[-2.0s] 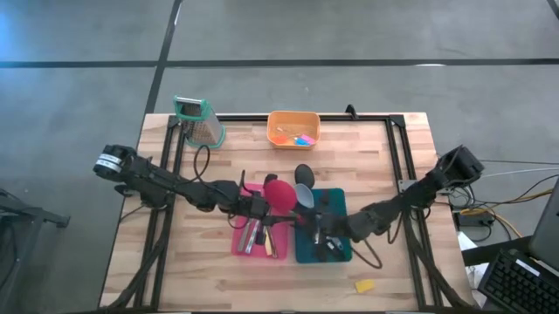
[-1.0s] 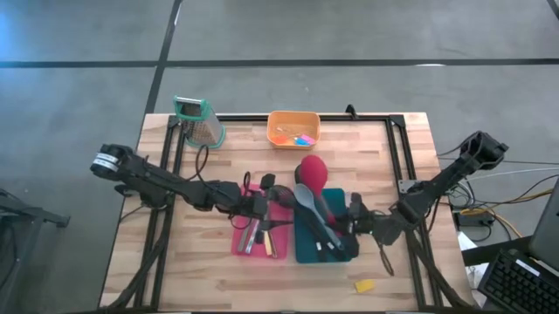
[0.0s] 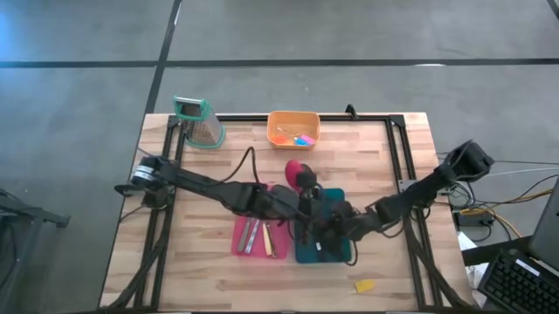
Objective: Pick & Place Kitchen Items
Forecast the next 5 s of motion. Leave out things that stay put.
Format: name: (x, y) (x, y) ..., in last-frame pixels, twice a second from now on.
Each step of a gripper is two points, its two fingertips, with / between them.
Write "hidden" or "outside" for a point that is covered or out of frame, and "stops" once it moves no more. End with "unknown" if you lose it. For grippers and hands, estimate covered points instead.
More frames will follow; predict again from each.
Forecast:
red serving spoon: (304, 191) (304, 197) (306, 203) stops
robot's left gripper: (333, 201)/(332, 216) (331, 196)/(331, 211) (313, 186)/(313, 201) (269, 195)/(270, 208) (250, 211)/(252, 223) (246, 209)/(249, 221) (241, 207)/(244, 219) (240, 210)/(242, 222) stops
robot's right gripper: (317, 228)/(318, 226) (317, 228)/(320, 223) (315, 227)/(318, 220) (312, 225)/(313, 220) (322, 253)/(322, 251) (337, 268)/(337, 268) (364, 268)/(364, 268) (363, 288)/(366, 283) (359, 295)/(366, 279) (365, 292)/(372, 277) (363, 292)/(370, 280)

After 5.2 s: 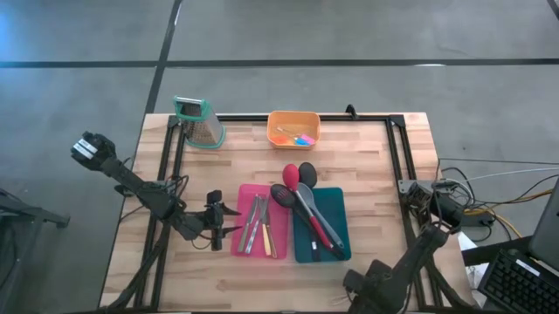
robot's right gripper: (362, 298)/(368, 286) (363, 297)/(370, 284) (363, 287)/(367, 279) (364, 282)/(365, 281) (351, 288)/(351, 287) (340, 227)/(341, 227) (323, 175)/(323, 174) (304, 136)/(304, 135) (306, 125)/(306, 125) (299, 128)/(299, 128) (301, 137)/(301, 137)

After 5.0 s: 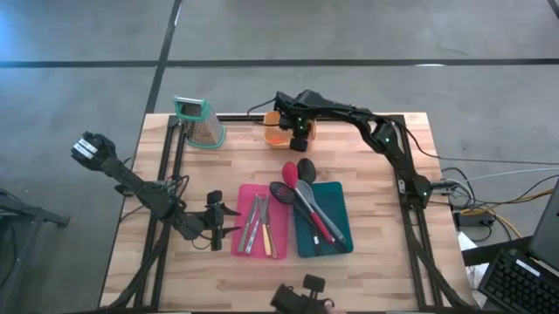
robot's right gripper: (301, 137)/(301, 137) (301, 138)/(302, 132) (298, 128)/(301, 120) (293, 144)/(294, 139) (319, 170)/(319, 170) (331, 175)/(331, 175) (341, 177)/(341, 177) (345, 187)/(345, 187) (348, 181)/(348, 181) stops

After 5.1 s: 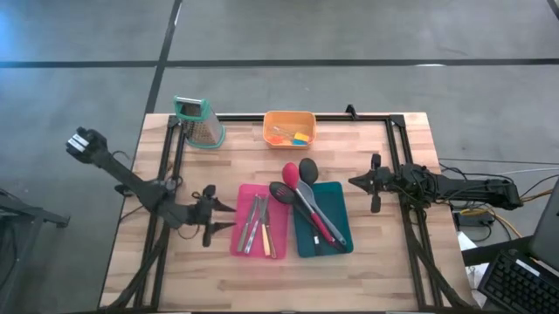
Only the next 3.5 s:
robot's left gripper: (235, 212)/(235, 224) (231, 209)/(227, 221) (226, 199)/(222, 211) stops

